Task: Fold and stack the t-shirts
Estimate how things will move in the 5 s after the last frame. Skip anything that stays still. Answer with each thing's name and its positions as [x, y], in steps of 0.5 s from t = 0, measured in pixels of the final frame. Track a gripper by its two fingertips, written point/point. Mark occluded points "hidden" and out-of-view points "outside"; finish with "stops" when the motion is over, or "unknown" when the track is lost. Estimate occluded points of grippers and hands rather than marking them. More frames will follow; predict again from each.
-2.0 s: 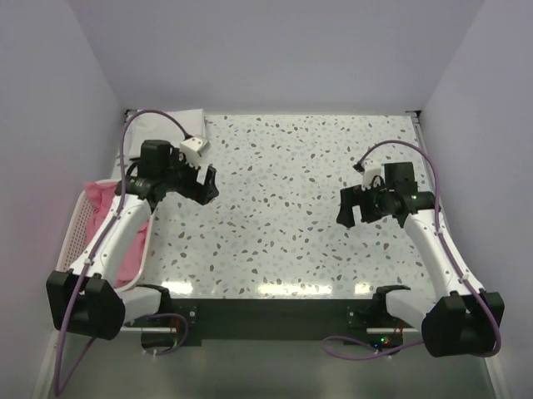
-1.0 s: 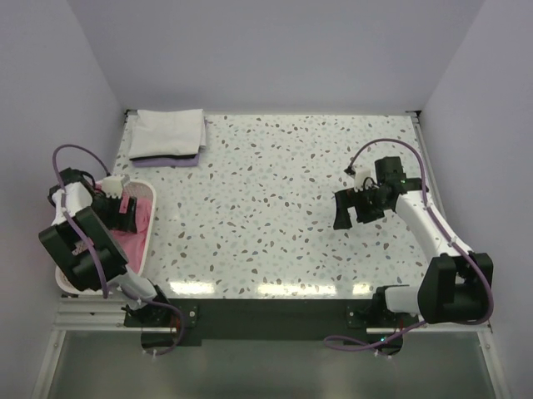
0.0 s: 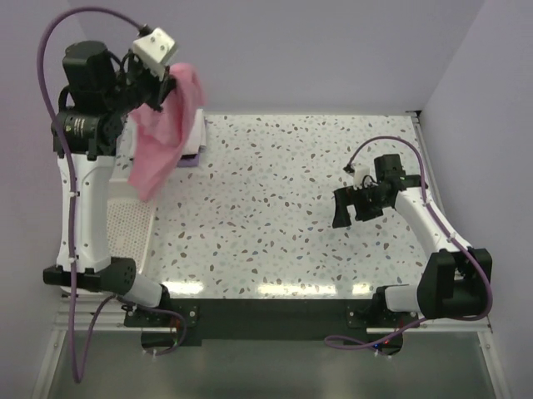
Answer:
pink t-shirt: [165, 129] [286, 137] [287, 197] [286, 214] [287, 213] [291, 202] [288, 199] [288, 199] [288, 199] [284, 199] [283, 199]
robot's left gripper: [175, 79]/[175, 79] [222, 78]/[229, 83] [197, 182]/[215, 193] [212, 179]/[226, 190] [217, 166]/[231, 175] [210, 202]/[215, 205] [208, 209]/[214, 213] [208, 208]/[214, 212] [207, 206]/[215, 211] [203, 167]/[216, 175] [222, 131]/[234, 138]
robot's right gripper: [333, 225]/[354, 219] [339, 220]/[361, 213] [357, 216]/[380, 205] [343, 233]/[356, 224] [326, 247]/[333, 237] [334, 204]/[344, 195] [347, 216]/[355, 208] [352, 235]/[359, 231] [352, 242]/[358, 239] [361, 239]/[361, 239] [369, 234]/[369, 234]

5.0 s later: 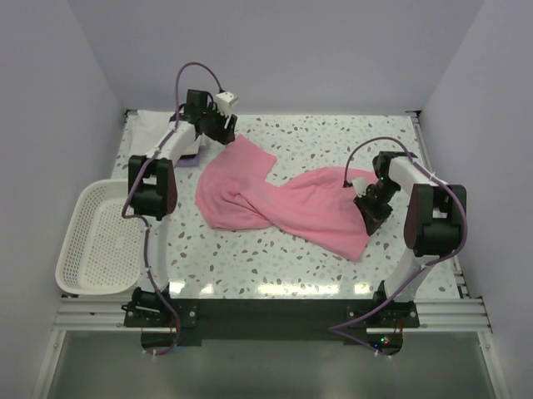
pink t-shirt: [283, 199] [283, 199] [283, 199] [283, 197] [283, 187] [295, 130] [292, 130] [286, 175] [288, 207] [293, 210] [297, 214]
robot's left gripper: [222, 131]/[235, 138] [226, 142]/[238, 149] [226, 145]/[238, 152] [230, 147]/[236, 151] [229, 136]/[229, 136] [181, 50]/[181, 50] [115, 56]/[115, 56] [100, 22]/[100, 22] [218, 119]/[218, 119] [231, 114]/[231, 114] [228, 132]/[228, 132]
robot's right gripper: [369, 234]/[369, 234] [370, 230]/[370, 230] [370, 228]/[370, 228] [369, 226]/[369, 226] [374, 189]/[374, 189] [419, 97]/[419, 97] [512, 72]/[512, 72] [509, 64]/[509, 64] [395, 137]/[395, 137] [378, 145]/[378, 145] [379, 145]/[379, 145]

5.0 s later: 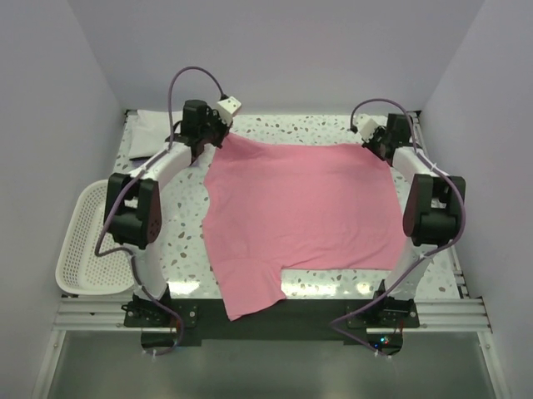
pink t-shirt: [297, 214] [298, 227] stops
robot's left gripper: [228, 132]/[228, 132] [220, 168]/[220, 168] [223, 210]/[223, 210] [221, 200]/[221, 200] [225, 206]/[231, 216] [242, 188]/[249, 195] [239, 177]/[247, 184] [244, 182]/[249, 186] [260, 189]/[260, 189] [264, 216]/[267, 223] [229, 200]/[235, 210]
robot's right gripper: [379, 145]/[379, 145] [392, 160]/[392, 160] [386, 179]/[386, 179] [391, 172]/[391, 172] [389, 198]/[395, 182] [388, 188]/[395, 177] [385, 195]/[392, 186] [386, 195]/[392, 186] [386, 195]/[392, 187] [387, 196]/[393, 187] [359, 195]/[364, 185]

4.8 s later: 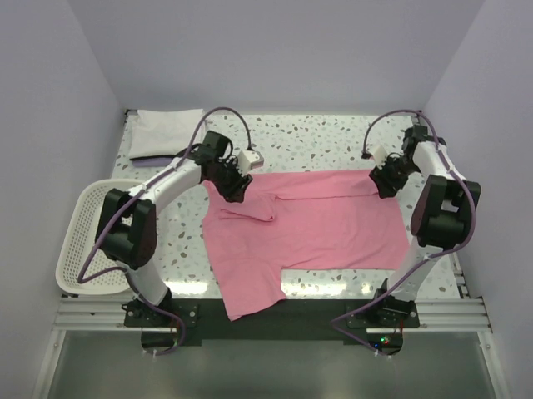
robot's left gripper: [238, 193]/[244, 202] [222, 201]/[226, 211] [225, 207]/[226, 212] [225, 211]/[225, 211] [224, 212]/[224, 212] [226, 220]/[226, 220] [227, 232]/[227, 232] [224, 228]/[226, 233] [227, 182]/[230, 185] [223, 180]/[226, 183] [272, 182]/[276, 189]
robot's right gripper: [380, 196]/[385, 187] [311, 197]/[315, 186] [277, 213]/[281, 201] [268, 221]/[271, 207] [272, 216]/[272, 216] [272, 215]/[272, 215] [274, 217]/[274, 217] [283, 227]/[285, 218] [337, 177]/[344, 170] [350, 186]/[359, 180] [382, 186]/[389, 178]

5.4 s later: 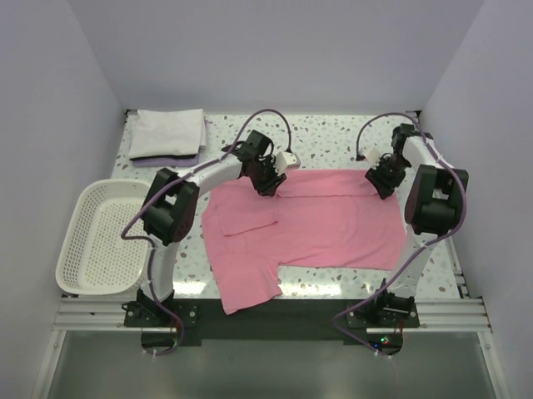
pink t-shirt: [297, 227] [297, 227] [297, 227] [297, 227] [297, 227] [297, 228] [297, 228] [296, 214] [296, 209] stops
robot's left gripper: [271, 188]/[274, 195] [270, 189]/[274, 196] [274, 190]/[277, 197] [275, 195]/[275, 195] [273, 195]/[273, 195] [271, 196]/[273, 200] [231, 175]/[236, 178] [222, 169]/[226, 171] [218, 163]/[226, 169] [217, 201]/[224, 209] [221, 198]/[228, 205]
robot's right gripper: [382, 197]/[388, 190] [384, 192]/[387, 188] [386, 190]/[388, 188] [387, 189]/[387, 189] [390, 185]/[390, 185] [388, 197]/[392, 191] [379, 183]/[384, 178] [375, 178]/[382, 175] [374, 185]/[388, 173] [381, 234]/[391, 220] [393, 237]/[396, 225]

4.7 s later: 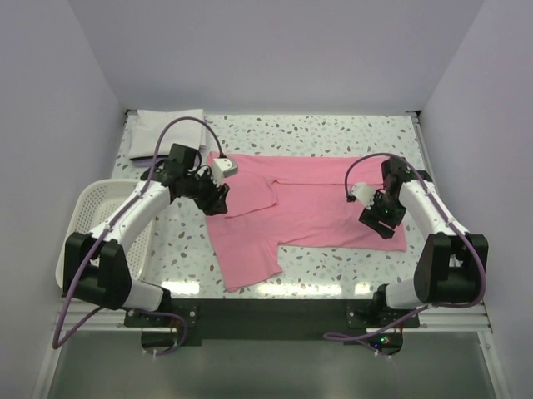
pink t-shirt: [296, 209] [296, 209] [296, 209] [296, 210] [297, 210] [297, 210] [297, 211] [297, 215] [299, 210] [305, 200] [307, 196]
robot's left gripper: [221, 203]/[227, 211] [218, 201]/[224, 208] [216, 203]/[222, 211] [216, 203]/[222, 211] [212, 217]/[216, 224] [217, 246]/[218, 258] [223, 248]/[224, 260] [219, 258]/[219, 258] [215, 235]/[215, 235] [219, 206]/[219, 206] [219, 192]/[219, 192]
robot's right gripper: [383, 236]/[391, 221] [399, 244]/[402, 233] [400, 247]/[401, 238] [399, 254]/[400, 247] [403, 249]/[403, 249] [403, 249]/[403, 249] [404, 250]/[404, 250] [404, 253]/[404, 253] [409, 241]/[409, 241] [412, 220]/[412, 220] [411, 206]/[411, 206]

